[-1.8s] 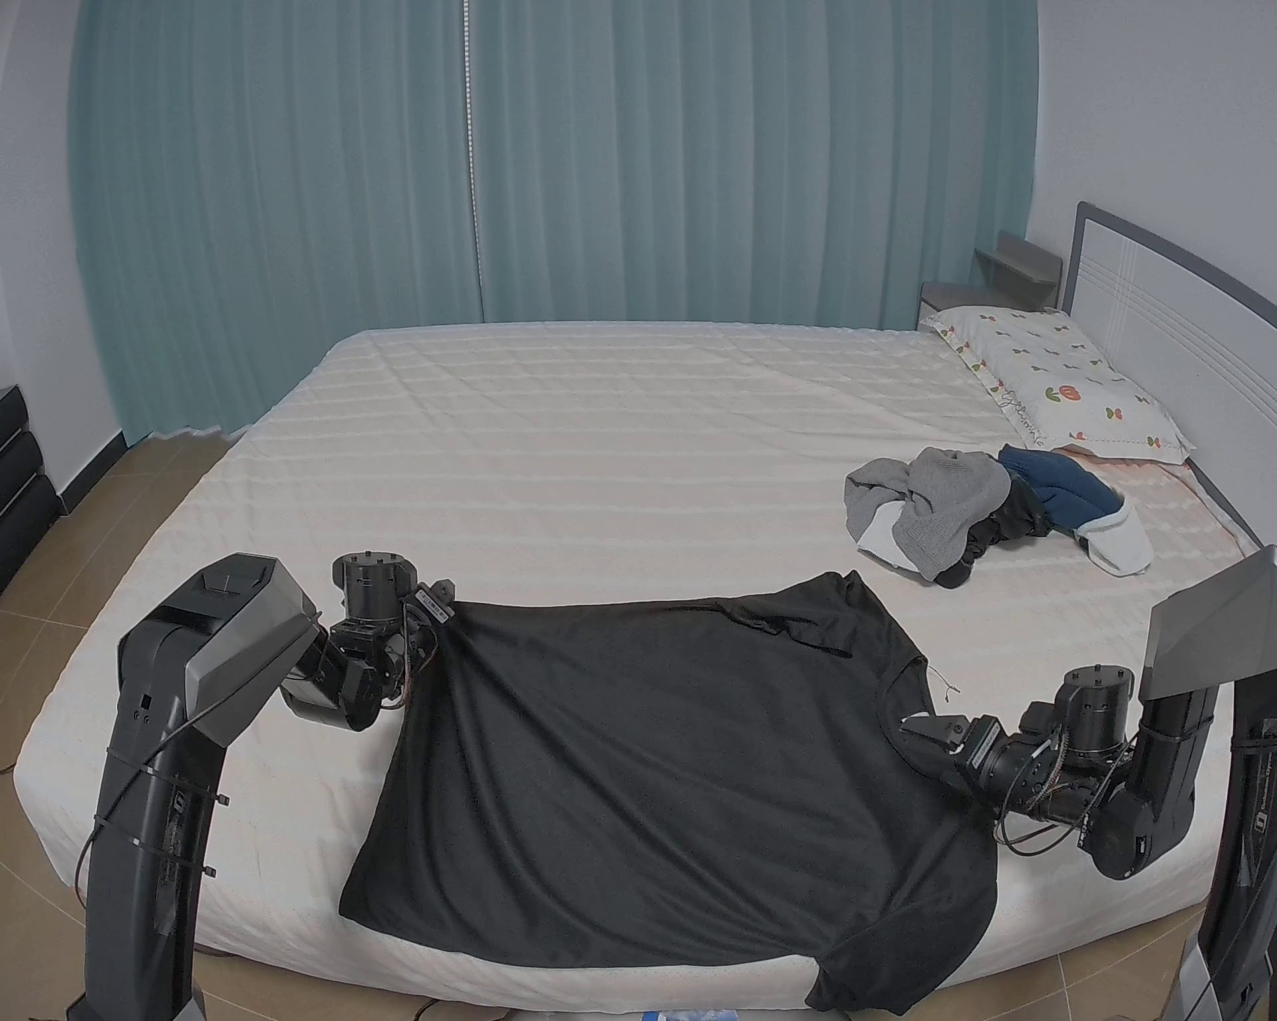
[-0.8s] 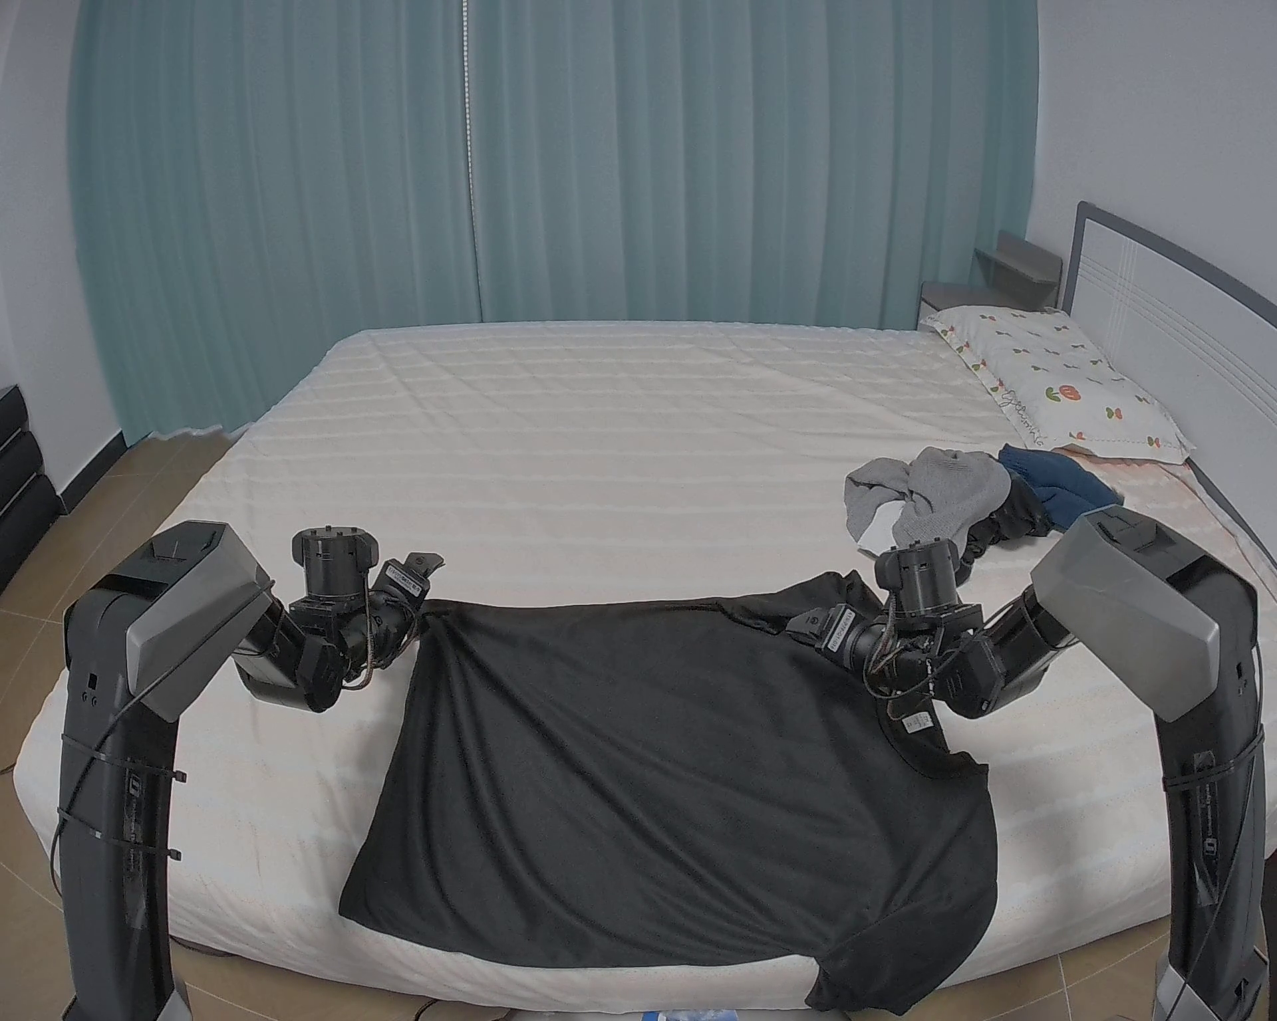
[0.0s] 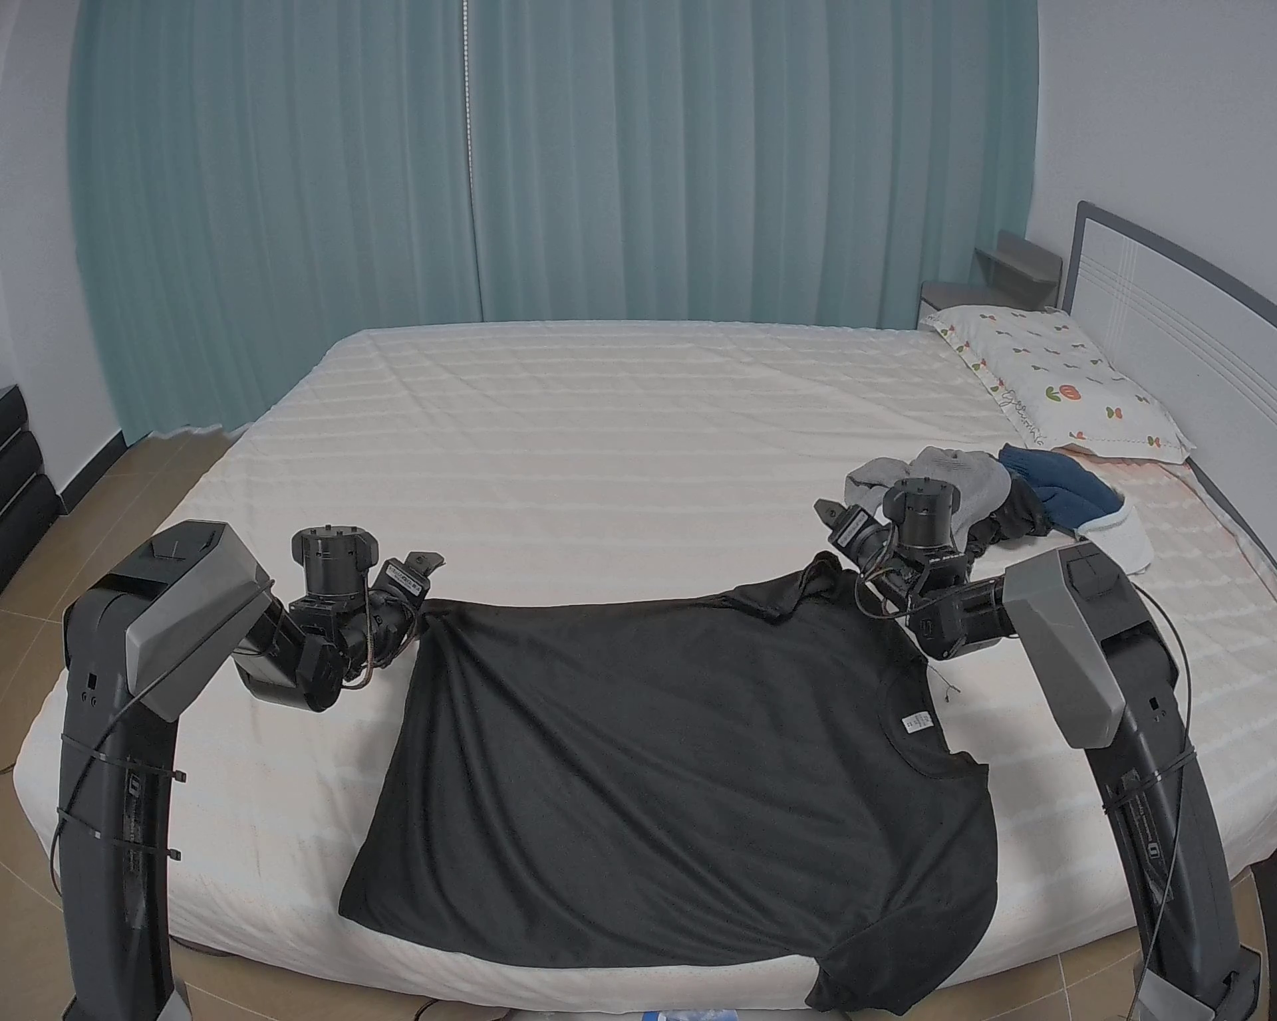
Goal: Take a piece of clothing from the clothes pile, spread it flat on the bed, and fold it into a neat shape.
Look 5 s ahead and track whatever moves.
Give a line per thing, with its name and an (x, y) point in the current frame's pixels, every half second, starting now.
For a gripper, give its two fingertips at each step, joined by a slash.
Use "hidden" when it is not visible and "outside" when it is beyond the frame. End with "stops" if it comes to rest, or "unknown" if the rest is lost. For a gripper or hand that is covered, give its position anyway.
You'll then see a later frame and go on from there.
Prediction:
black T-shirt: (690, 788) (690, 788) (690, 788) (690, 786) (690, 784) (690, 782) (690, 782) (687, 762) (681, 748) (674, 744) (670, 745)
robot's left gripper: (404, 629)/(439, 563) (404, 628)/(440, 563) (404, 628)/(441, 564) (402, 631)/(440, 568) (404, 628)/(441, 564) (404, 627)/(441, 563) (403, 629)/(440, 565) (394, 625)/(433, 558) (378, 709)/(422, 641) (379, 744)/(429, 676) (332, 813)/(393, 763)
robot's right gripper: (824, 499)/(874, 543) (866, 536)/(920, 575) (856, 562)/(914, 593) (878, 588)/(881, 590) (884, 552)/(887, 553) (892, 551)/(899, 555) (872, 561)/(928, 593) (894, 615)/(953, 650) (926, 656)/(972, 707) (928, 690)/(968, 745) (927, 701)/(967, 754)

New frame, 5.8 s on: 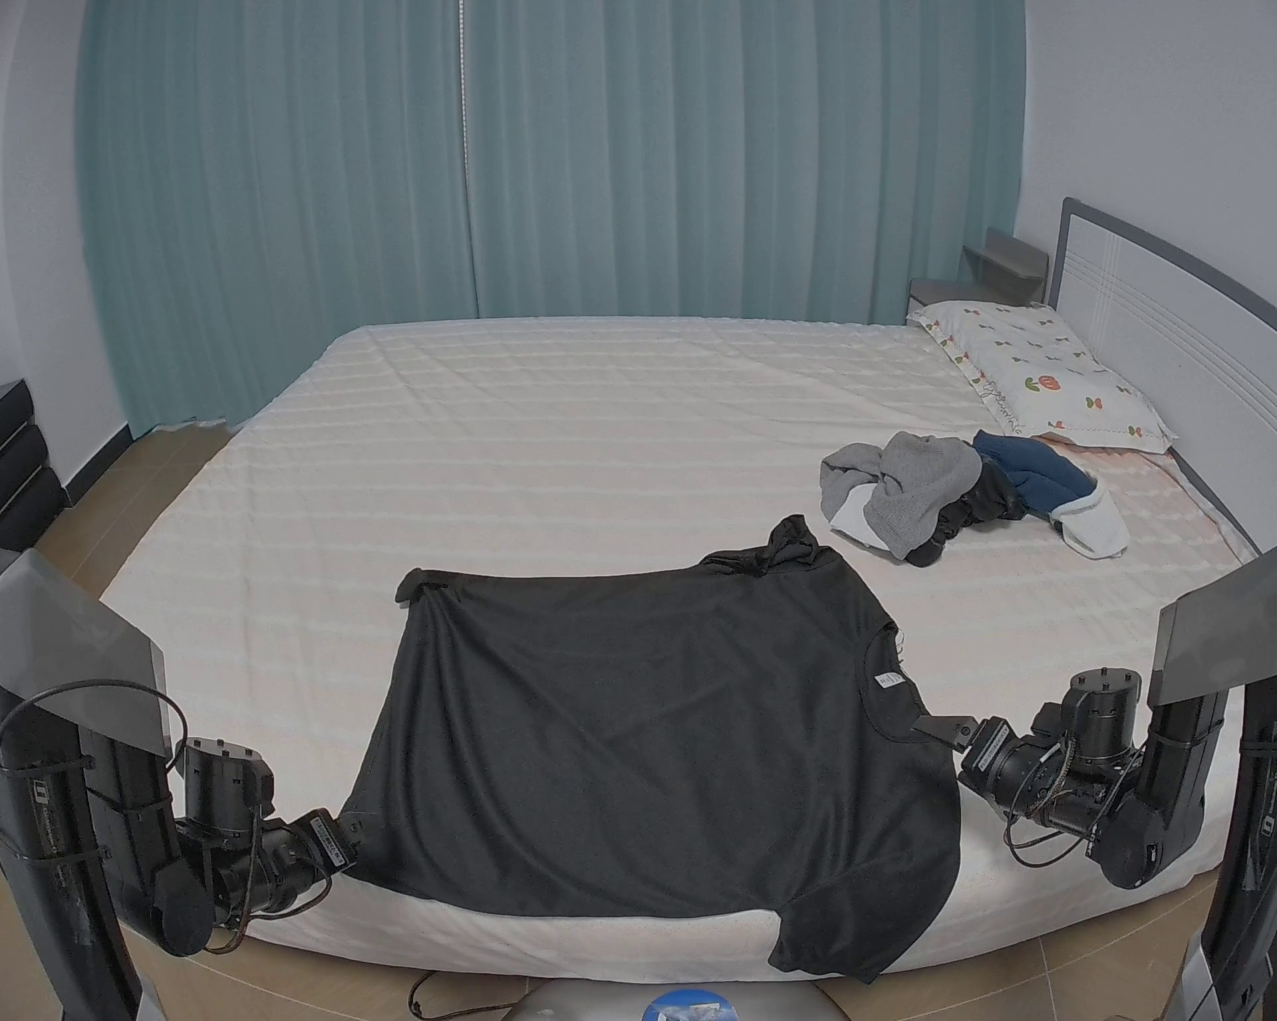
robot's left gripper: (309, 858)/(377, 822) (339, 866)/(344, 864) (326, 867)/(330, 866) (306, 865)/(372, 842) (323, 875)/(391, 841) (354, 868)/(358, 866) (331, 886)/(335, 885) (318, 861)/(357, 847) (331, 870)/(396, 837) (335, 859)/(397, 824) (358, 851)/(362, 850)
robot's right gripper: (922, 715)/(963, 767) (922, 719)/(963, 770) (923, 726)/(966, 775) (923, 726)/(966, 775) (923, 725)/(966, 774) (926, 733)/(971, 779) (924, 759)/(975, 795) stops

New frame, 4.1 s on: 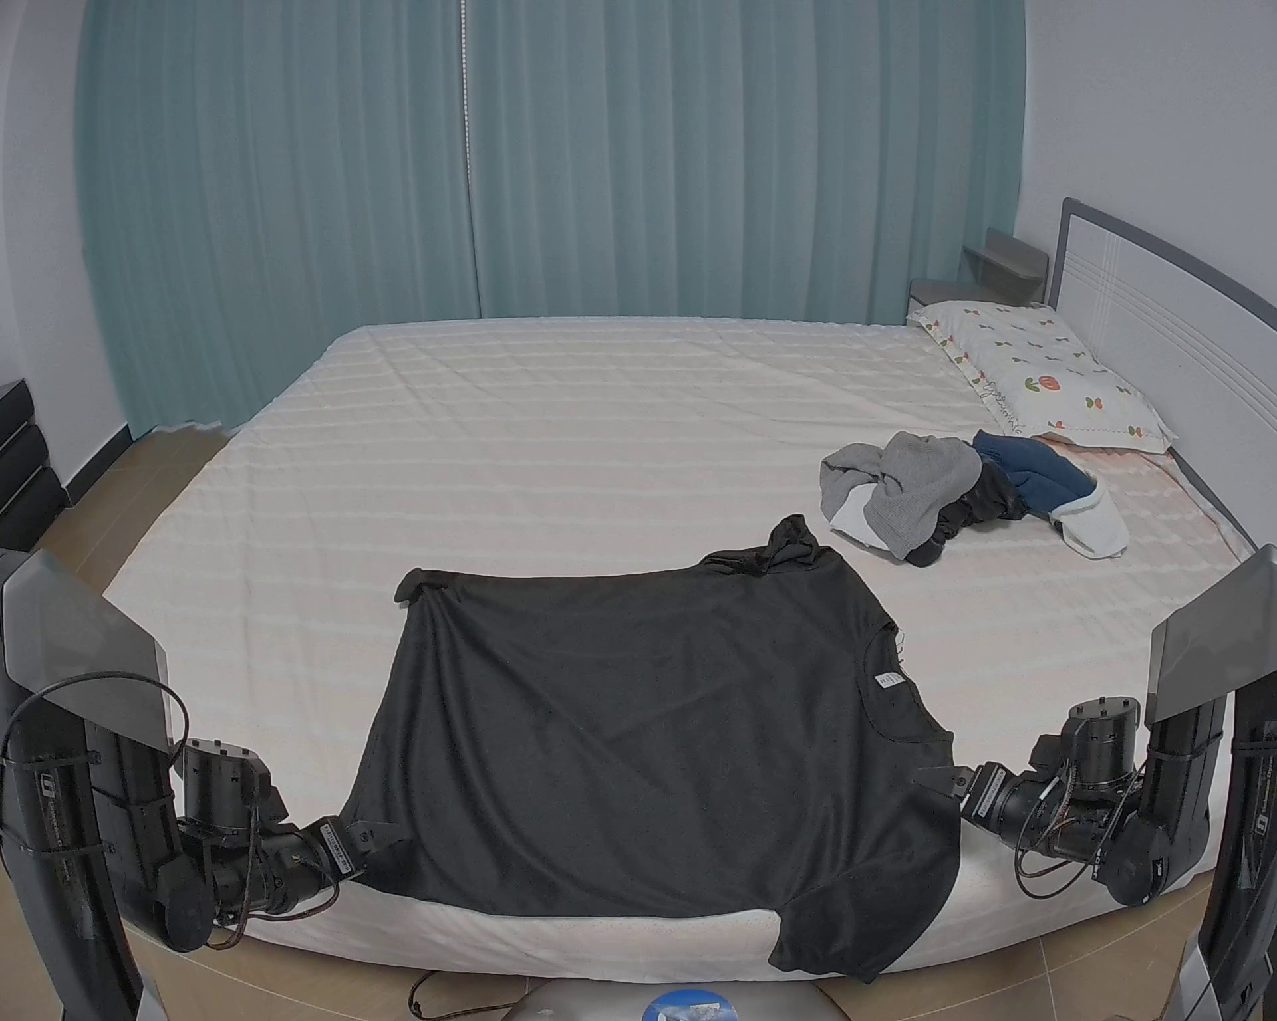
robot's left gripper: (334, 866)/(398, 833) (337, 858)/(391, 826) (355, 860)/(358, 858) (325, 870)/(329, 869) (311, 886)/(315, 885) (305, 886)/(309, 886) (307, 887)/(312, 886) (307, 887)/(312, 887) (309, 888)/(314, 887) (277, 868)/(354, 857) (278, 857)/(352, 840)
robot's right gripper: (920, 767)/(972, 802) (919, 767)/(972, 802) (920, 766)/(972, 801) (921, 768)/(974, 803) (922, 790)/(980, 815) (907, 815)/(968, 835) (914, 828)/(947, 837) (958, 848)/(962, 848) (952, 853)/(964, 854) (932, 820)/(991, 834) (956, 735)/(1007, 765)

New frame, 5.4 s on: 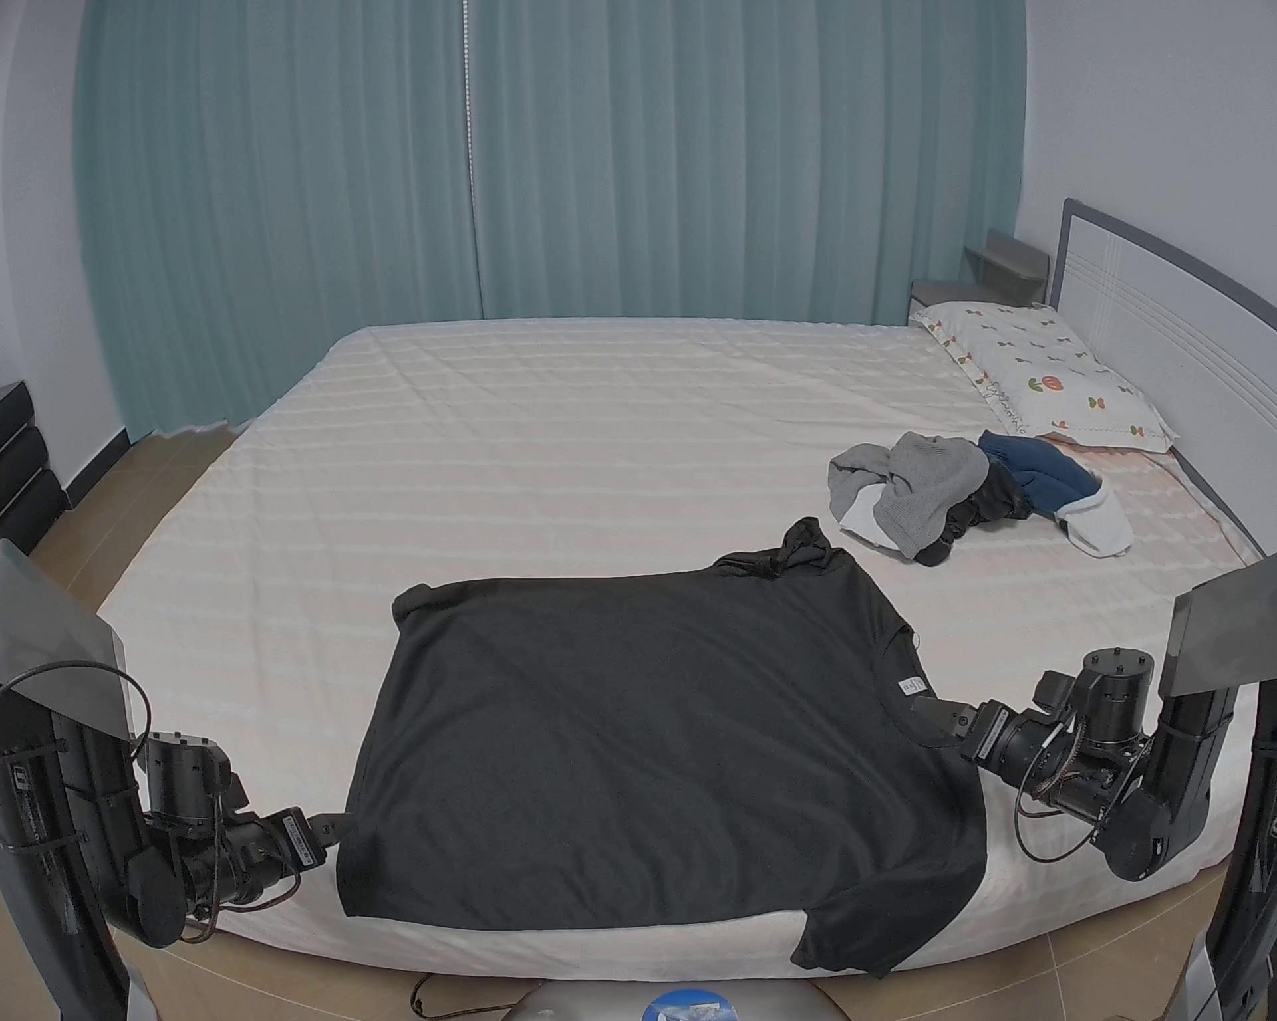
black T-shirt: (668, 756) (676, 790) (676, 798) (676, 794) (676, 793) (676, 792) (676, 792) (676, 792) (676, 780) (676, 752) (676, 724)
robot's left gripper: (282, 847)/(352, 820) (307, 842)/(369, 806) (327, 836)/(381, 792) (335, 840)/(386, 794) (334, 844)/(385, 798) (334, 849)/(384, 803) (333, 851)/(383, 805) (333, 851)/(383, 805) (331, 848)/(381, 802) (326, 848)/(374, 798) (331, 875)/(385, 827)
robot's right gripper: (922, 693)/(974, 724) (859, 652)/(916, 683) (782, 570)/(846, 605) (748, 576)/(814, 609) (724, 554)/(784, 582) (772, 490)/(825, 514) (832, 496)/(889, 526) (853, 561)/(911, 590) (885, 663)/(943, 693) (944, 762)/(989, 809) (1043, 680)/(1070, 741)

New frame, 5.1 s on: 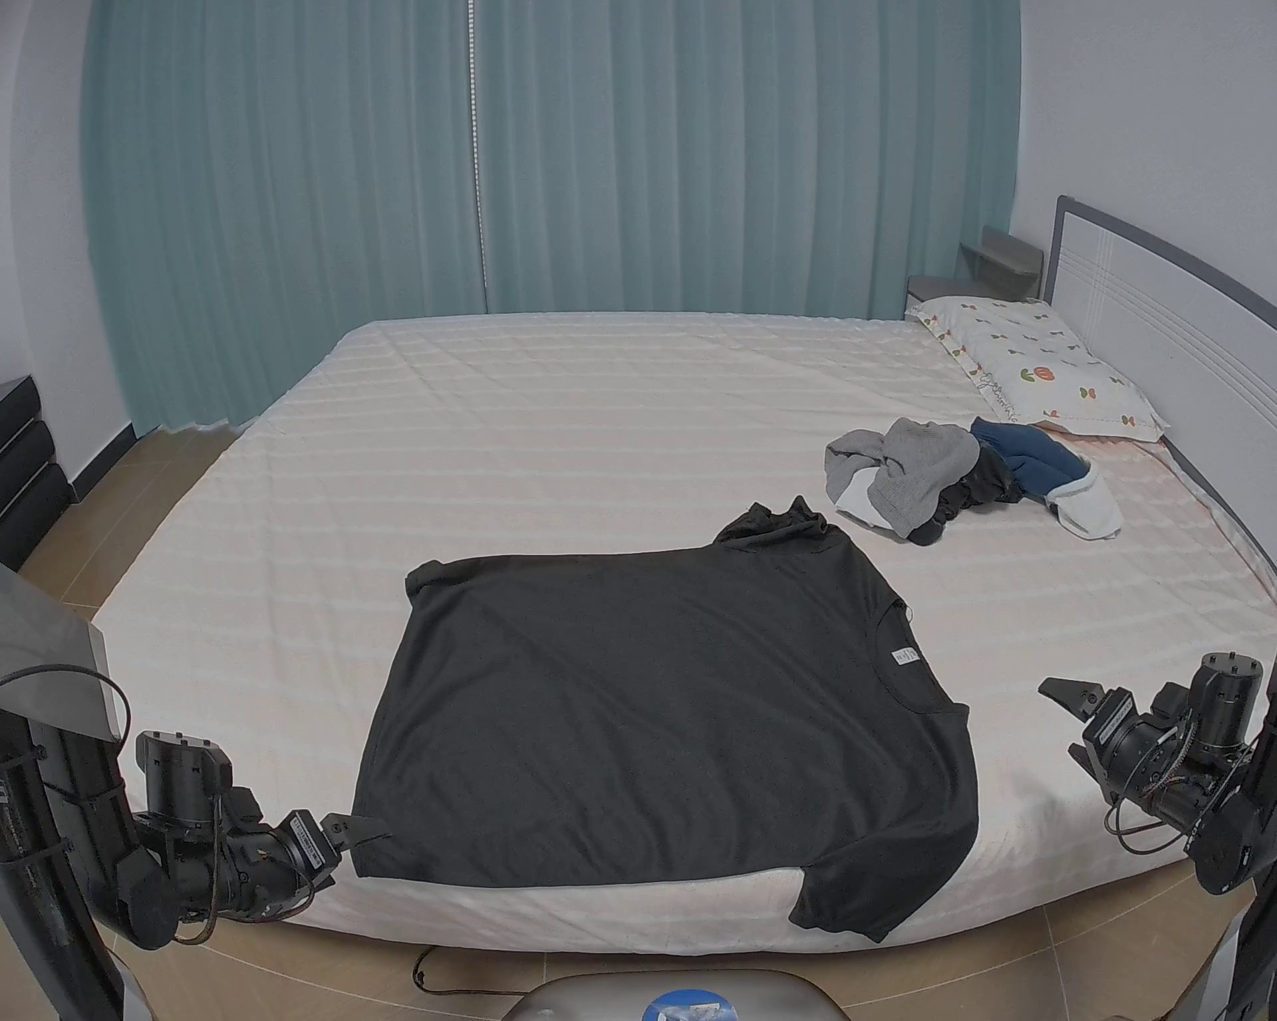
robot's left gripper: (332, 878)/(386, 831) (332, 864)/(397, 842) (349, 838)/(419, 833) (344, 858)/(415, 857) (352, 855)/(422, 855) (366, 868)/(431, 868) (381, 867)/(385, 867) (366, 865)/(369, 864) (365, 852)/(368, 851) stops
robot's right gripper: (1048, 678)/(1074, 740) (1025, 679)/(1062, 725) (983, 707)/(1022, 735) (968, 749)/(1008, 774) (968, 749)/(1008, 774) (969, 751)/(1009, 777) (969, 752)/(1009, 778) (963, 771)/(1006, 795) (946, 771)/(992, 795) (961, 768)/(974, 774) (972, 715)/(975, 716)

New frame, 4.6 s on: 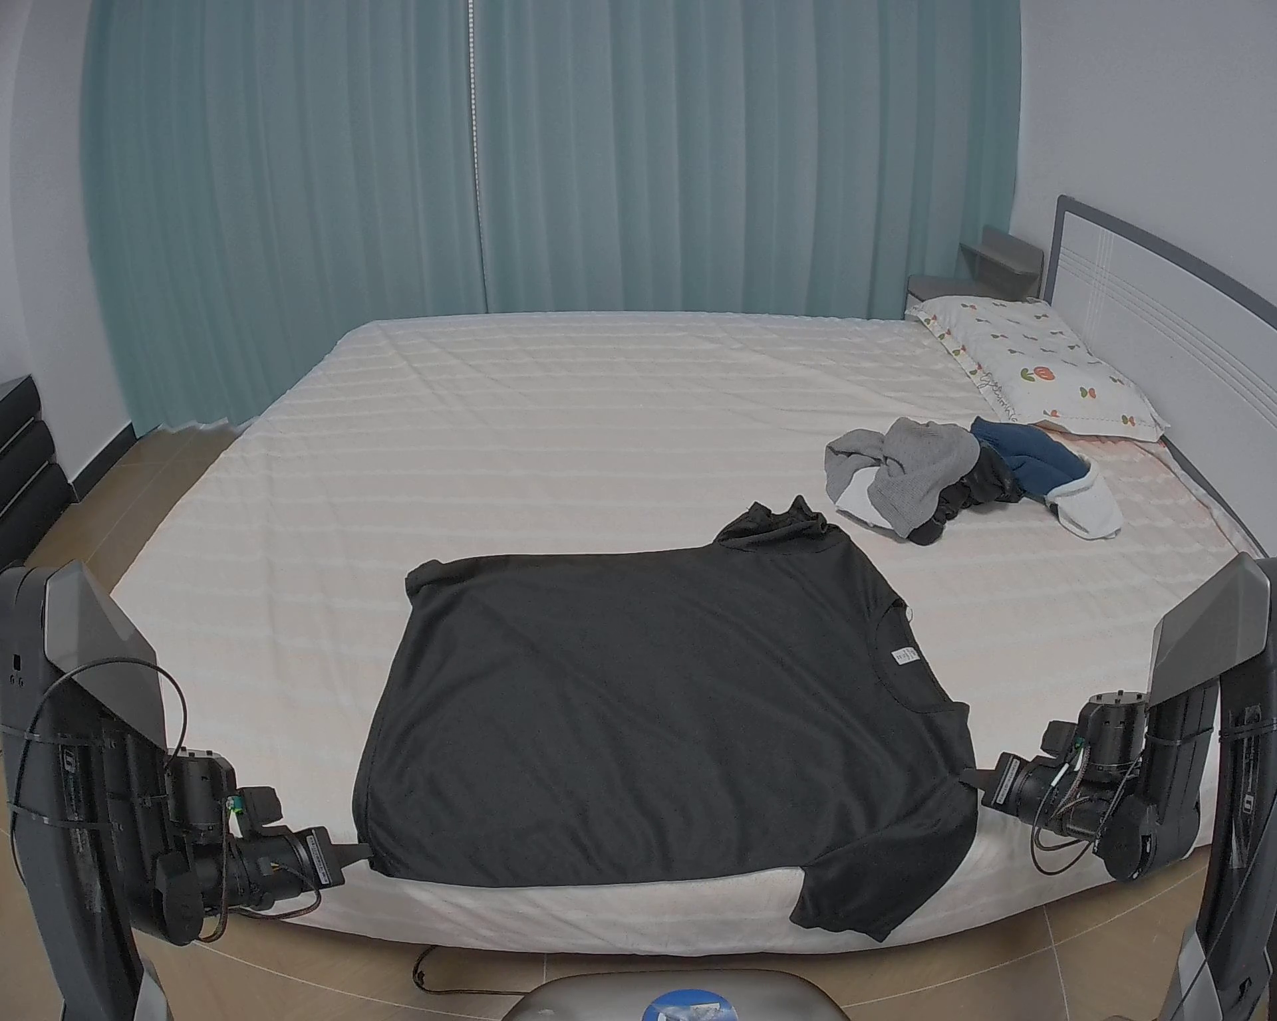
robot's left gripper: (365, 852)/(368, 851) (363, 853)/(366, 852) (362, 854)/(366, 853) (362, 853)/(366, 852) (362, 852)/(366, 852) (362, 852)/(366, 851) (351, 845)/(354, 844) (338, 832)/(341, 830) (338, 860)/(403, 860) (366, 866)/(432, 869) (373, 857)/(440, 857)
robot's right gripper: (967, 766)/(971, 767) (969, 704)/(972, 705) (937, 684)/(987, 706) (933, 774)/(977, 785) (931, 802)/(976, 812) (945, 806)/(959, 808) (970, 812)/(972, 812) (981, 822)/(983, 822) (976, 827)/(978, 828) stops

